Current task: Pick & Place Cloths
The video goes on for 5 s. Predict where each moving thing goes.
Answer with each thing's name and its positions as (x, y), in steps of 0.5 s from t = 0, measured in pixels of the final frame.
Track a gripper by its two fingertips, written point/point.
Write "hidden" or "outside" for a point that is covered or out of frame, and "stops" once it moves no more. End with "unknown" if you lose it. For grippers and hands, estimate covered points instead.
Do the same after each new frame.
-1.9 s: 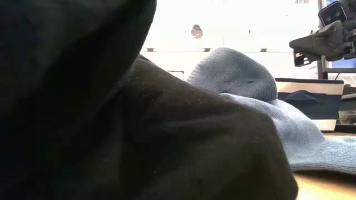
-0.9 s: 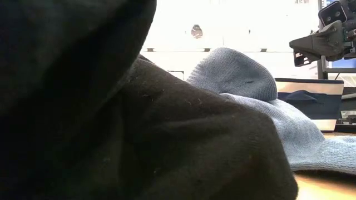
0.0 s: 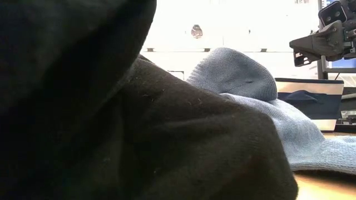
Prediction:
black robot gripper: (290, 44)/(291, 45) (290, 44)/(291, 45) (289, 42)/(290, 43) (288, 35)/(289, 36) (288, 30)/(289, 30) (289, 28)/(290, 29) (288, 17)/(290, 19) (282, 16)/(284, 19) (274, 19)/(276, 23) (251, 25)/(230, 31) (232, 60)/(210, 64)

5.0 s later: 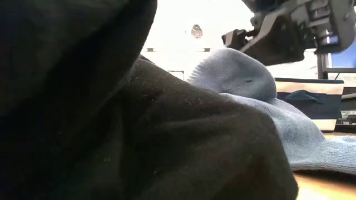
light blue sock: (267, 111) (267, 111) (266, 110) (200, 61) (195, 19) (201, 17) (204, 14) (196, 22) (194, 28) (191, 34) (189, 38)
black robot gripper: (232, 60)/(210, 64) (222, 60)/(209, 63) (212, 56)/(209, 57) (186, 0)/(184, 0) outside outside outside outside outside outside outside

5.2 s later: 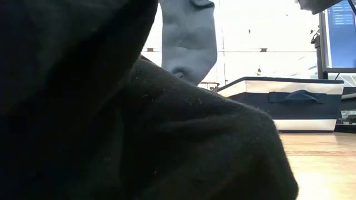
light blue sock: (189, 40) (162, 12) (147, 6) hidden hidden hidden hidden hidden hidden hidden hidden
black robot gripper: outside (201, 11)/(197, 7) (230, 37)/(224, 28) (244, 54)/(234, 46) (253, 60)/(240, 54) stops

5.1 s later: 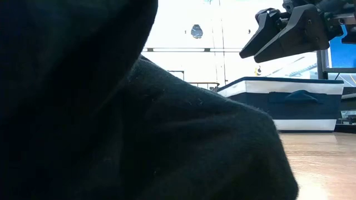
beige sock: hidden hidden hidden hidden hidden hidden hidden (170, 40) (172, 26) (175, 7) (177, 10)
black robot gripper: (255, 59)/(240, 55) (263, 52)/(243, 51) (227, 15)/(230, 15) (215, 21)/(216, 22) (208, 86)/(197, 86) (199, 126)/(189, 122) (197, 76)/(191, 75) (195, 26)/(193, 28) outside outside outside

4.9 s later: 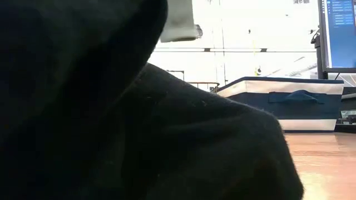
beige sock: (176, 9) (178, 14) (168, 19) (158, 24) (148, 29) hidden hidden hidden hidden hidden hidden

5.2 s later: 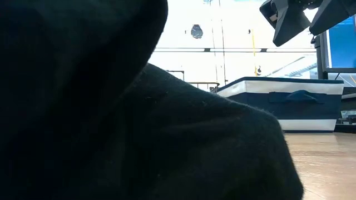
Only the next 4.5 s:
black robot gripper: (312, 32)/(275, 44) (312, 32)/(275, 44) (312, 32)/(275, 44) (311, 31)/(275, 43) (310, 29)/(274, 41) (292, 22)/(264, 33) (258, 27)/(242, 34) (231, 76)/(216, 77) (216, 117)/(202, 113) (216, 137)/(207, 134)

